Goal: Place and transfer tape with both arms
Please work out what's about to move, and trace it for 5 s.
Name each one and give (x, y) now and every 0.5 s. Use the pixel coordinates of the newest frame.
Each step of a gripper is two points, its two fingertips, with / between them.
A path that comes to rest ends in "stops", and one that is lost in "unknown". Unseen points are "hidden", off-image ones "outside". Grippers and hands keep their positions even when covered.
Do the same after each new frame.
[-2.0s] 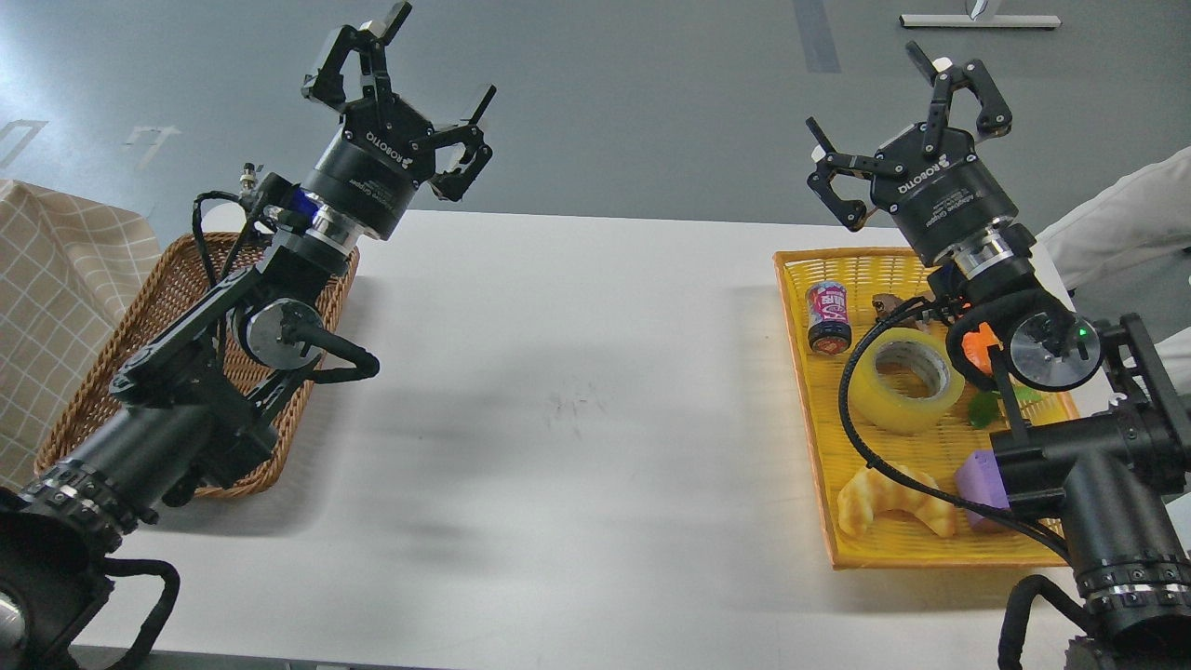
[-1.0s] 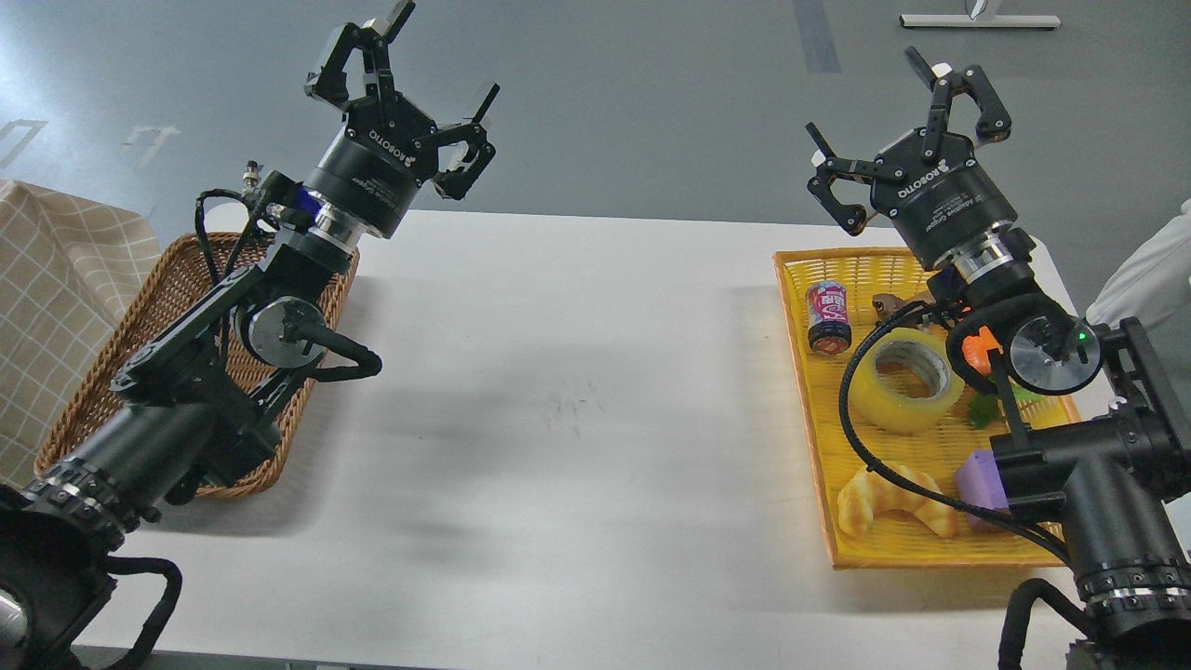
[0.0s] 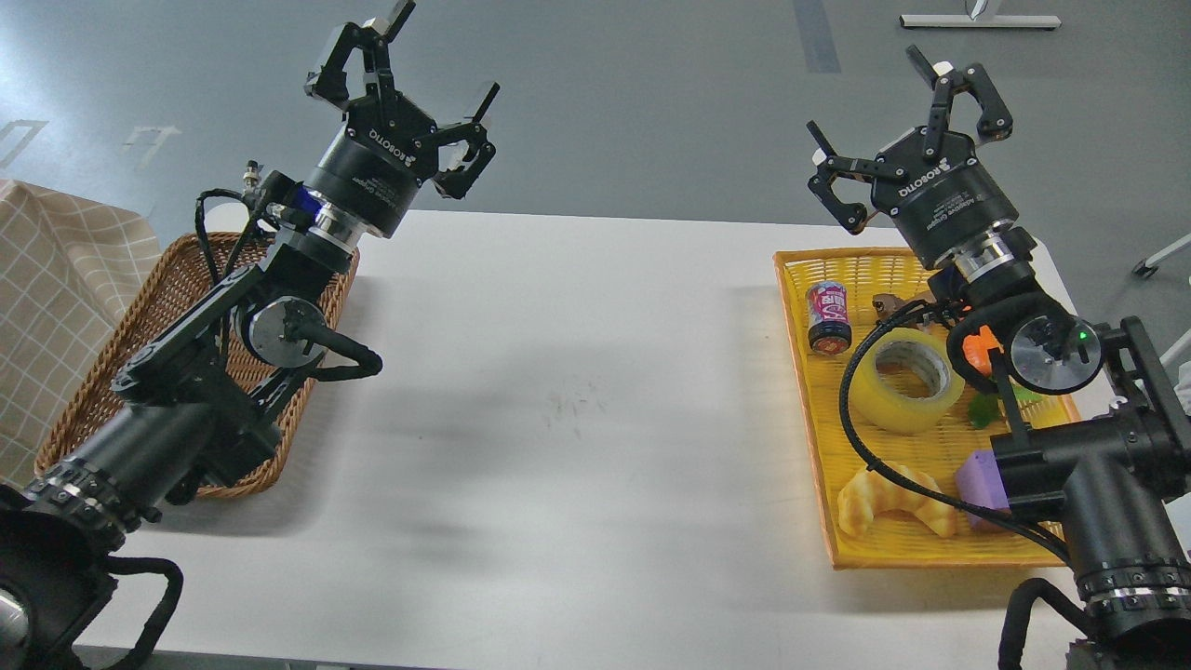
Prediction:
robot's right gripper: (913, 50)/(819, 117) (905, 50)/(813, 118) (911, 48)/(818, 116) (903, 51)/(812, 120) (914, 65)/(834, 144) (893, 99)/(858, 189) (885, 139)/(904, 206) (935, 183)/(981, 232) (941, 259)/(1015, 277) (946, 312)/(1023, 319) (930, 364)/(995, 369)

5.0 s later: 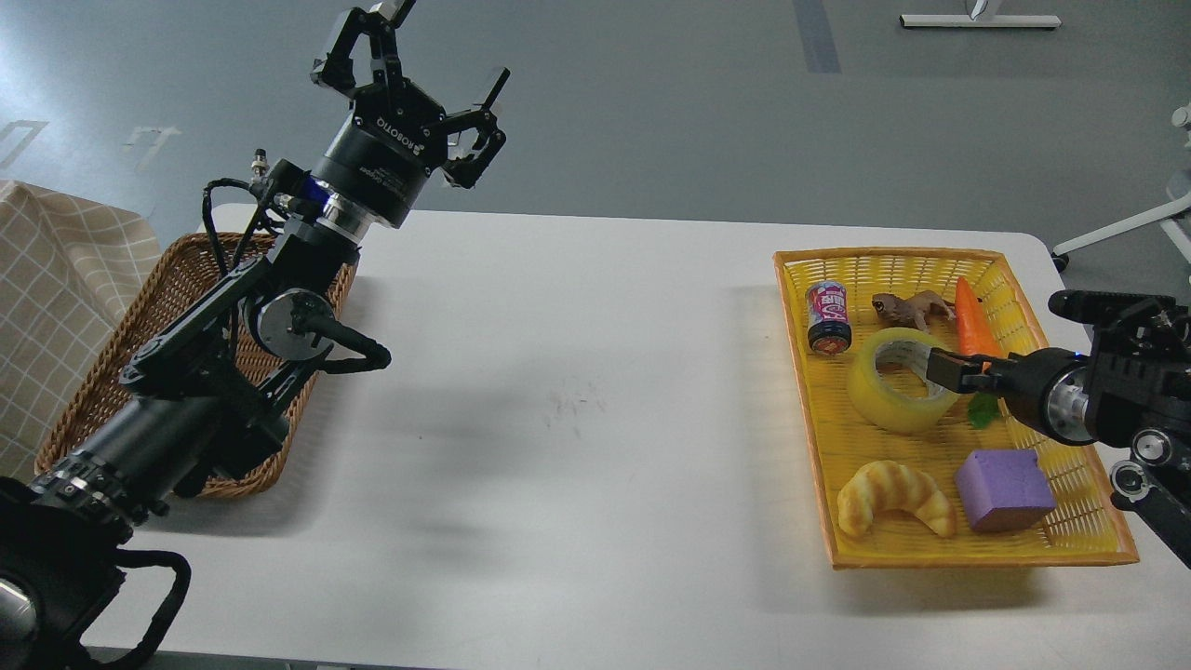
yellow tape roll: (906, 380) (906, 380) (910, 381) (901, 338) (880, 278) (794, 261) (657, 290) (594, 338) (597, 353) (607, 363) (608, 373)
robot's right gripper: (930, 362)/(996, 367) (926, 372)/(970, 377) (945, 383)/(945, 383) (931, 342)/(931, 342) (920, 283)/(920, 283) (834, 216)/(834, 216) (695, 268)/(695, 268) (624, 332)/(624, 332) (629, 345)/(629, 345) (637, 348)/(637, 348) (637, 362)/(637, 362)

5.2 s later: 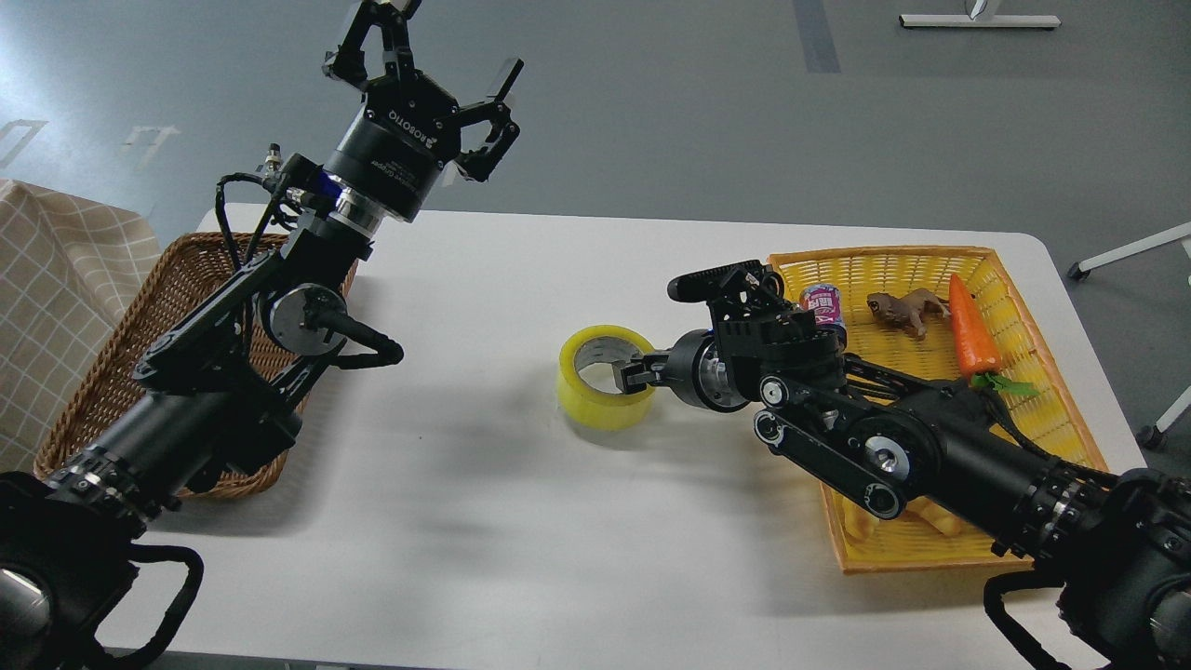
robot's right gripper: (638, 365)/(638, 365) (641, 364)/(641, 364) (643, 365)/(643, 365) (635, 371)/(659, 364) (616, 379)/(682, 364) (611, 378)/(678, 363) (608, 373)/(675, 358) (565, 302)/(636, 280) (660, 166)/(735, 163) (776, 38)/(816, 97) outside/(908, 33)

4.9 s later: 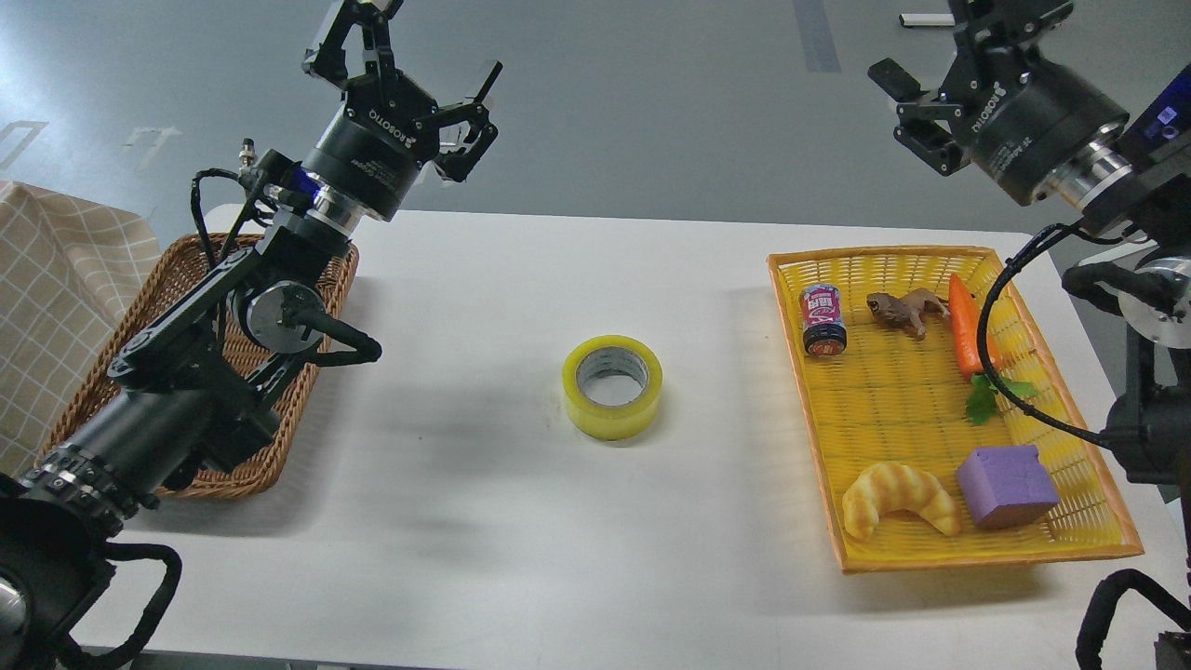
robot's left gripper: outside/(487, 59) outside/(498, 66) (462, 2)/(522, 84) (558, 54)/(568, 123) (648, 180)/(609, 182) (614, 300)/(566, 258) (591, 325)/(541, 279) (621, 346)/(570, 304) (613, 363)/(567, 325) (598, 360)/(567, 337) (596, 357)/(596, 357)
robot's right gripper: outside/(885, 49) outside/(915, 56) outside/(865, 70) (954, 17)/(846, 96) (1018, 50)/(903, 119) (1034, 118)/(924, 176) (1056, 154)/(948, 206) (1055, 165)/(947, 215) stops

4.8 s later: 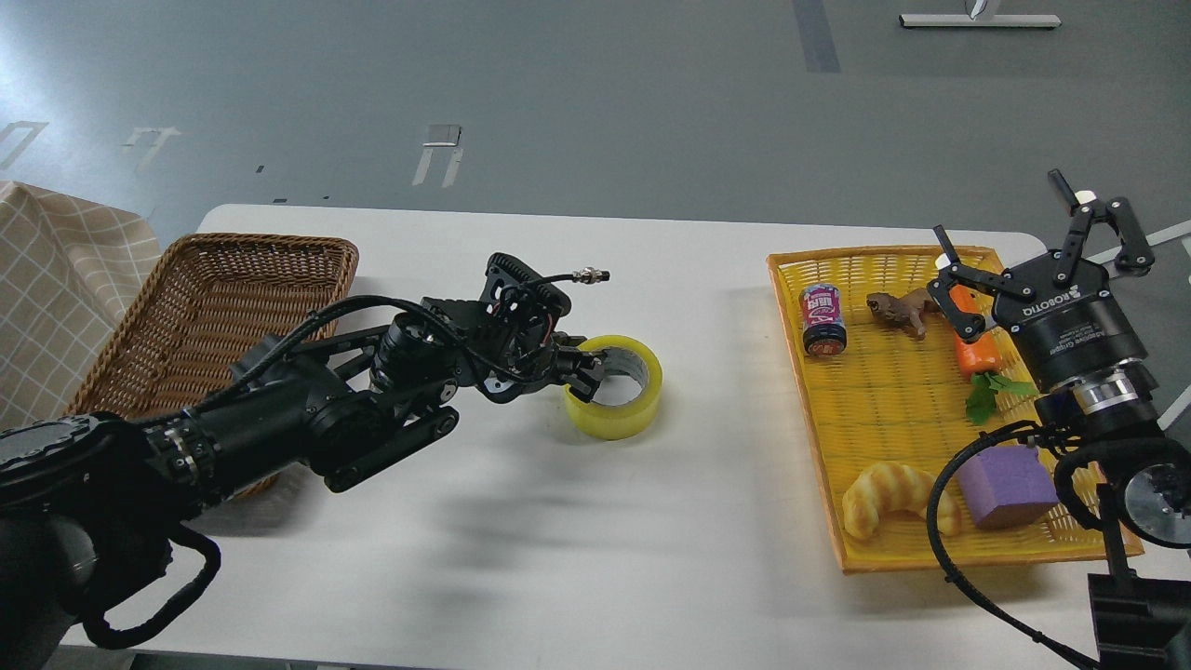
yellow tape roll: (612, 387) (616, 367) (536, 280) (407, 240) (291, 257) (226, 305) (213, 342) (208, 368) (211, 378) stops
robot's left gripper: (594, 353)/(594, 353) (595, 338)/(595, 338) (515, 251)/(515, 251) (371, 203)/(371, 203) (245, 240)/(245, 240) (184, 289)/(184, 289) (169, 322)/(169, 322) (166, 352)/(166, 352) (191, 360)/(142, 350) (203, 308)/(134, 303) outside/(263, 16)
robot's right gripper: (1055, 172)/(948, 222) (1056, 173)/(948, 222) (1054, 169)/(946, 218) (1052, 164)/(944, 214) (1044, 162)/(936, 211) (1037, 165)/(929, 214) (1036, 165)/(929, 214) (1037, 165)/(929, 214) (1037, 165)/(930, 213) (1036, 165)/(929, 213) (1044, 120)/(932, 174)

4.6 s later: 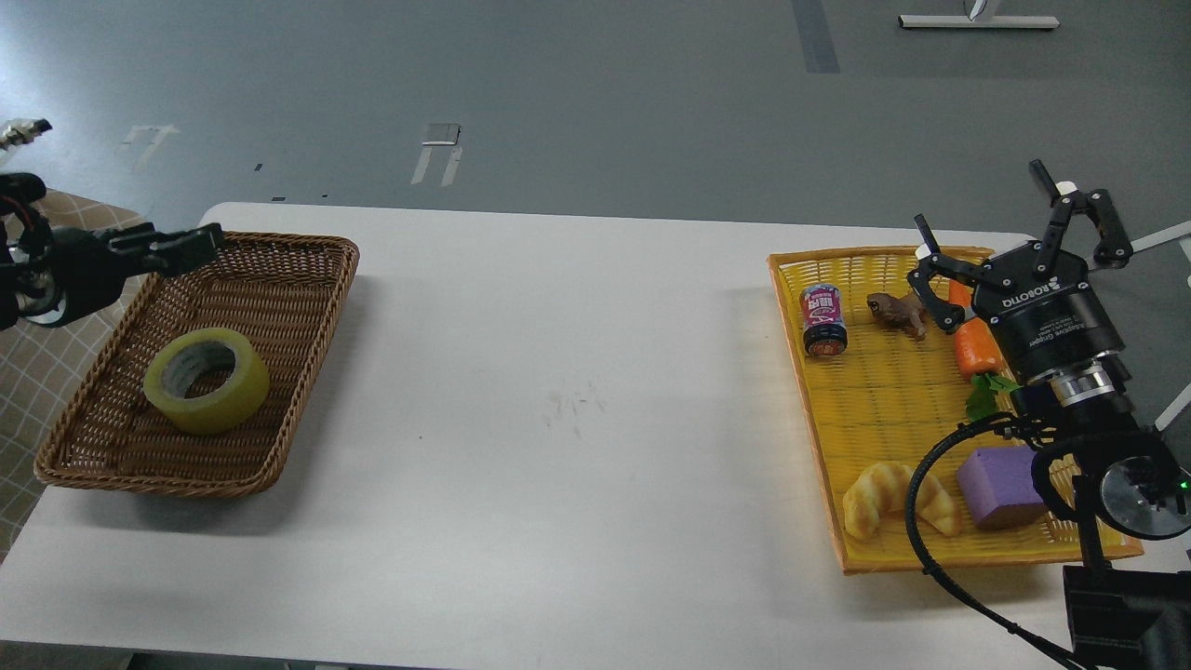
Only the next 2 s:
robot's left gripper: (217, 229)/(148, 229) outside outside/(450, 13) outside/(489, 27) outside/(505, 22)
robot's right gripper: (1037, 163)/(929, 211) (1047, 104)/(933, 160) (1072, 35)/(955, 106) outside/(873, 53) outside/(803, 35)

